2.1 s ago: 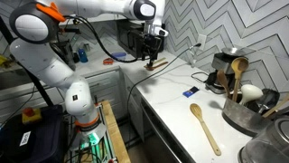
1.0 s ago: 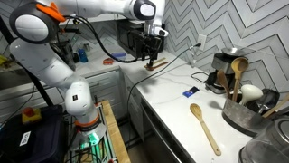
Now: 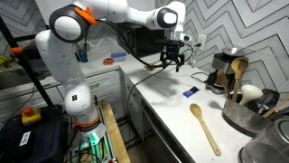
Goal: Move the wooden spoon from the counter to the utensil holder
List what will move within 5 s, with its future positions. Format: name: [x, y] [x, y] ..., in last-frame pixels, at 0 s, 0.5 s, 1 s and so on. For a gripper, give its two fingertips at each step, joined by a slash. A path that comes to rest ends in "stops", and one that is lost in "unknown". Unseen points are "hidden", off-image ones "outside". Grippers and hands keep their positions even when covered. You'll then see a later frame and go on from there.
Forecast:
gripper: [177, 72]/[165, 69] [177, 71]/[165, 68] [180, 73]/[167, 71] [189, 81]/[174, 78] [197, 91]/[181, 88] [199, 93]/[183, 90] [206, 105]/[189, 101] [208, 112]/[191, 108] [210, 118]/[192, 113] [208, 120]/[192, 114] [205, 120]/[195, 117]

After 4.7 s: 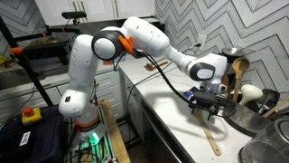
slotted light wooden spoon: [205, 127] [203, 127] [202, 126] [202, 116] [201, 105] [206, 89] [209, 80] [215, 75] [225, 72] [232, 73] [235, 76]
gripper: [208, 120]/[193, 115] [203, 120]/[197, 118] [205, 119]/[200, 117] [207, 110]/[201, 108] [205, 99]/[199, 98] [207, 80]/[200, 80] [213, 72]/[207, 72] [219, 61]/[213, 61] [229, 55]/[222, 55] [237, 54]/[230, 54] [242, 53]/[235, 53]

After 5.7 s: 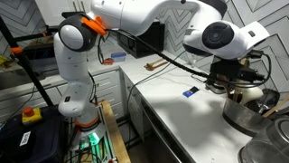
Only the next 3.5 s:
slotted light wooden spoon: [240, 81] [239, 85] [238, 89] [238, 88] stops
gripper: [248, 57]/[240, 56] [252, 65]/[244, 64] [253, 69]/[242, 67] [263, 67]/[239, 63] [267, 61]/[240, 60] [254, 66]/[229, 62] [248, 72]/[224, 67] [236, 73]/[218, 64]

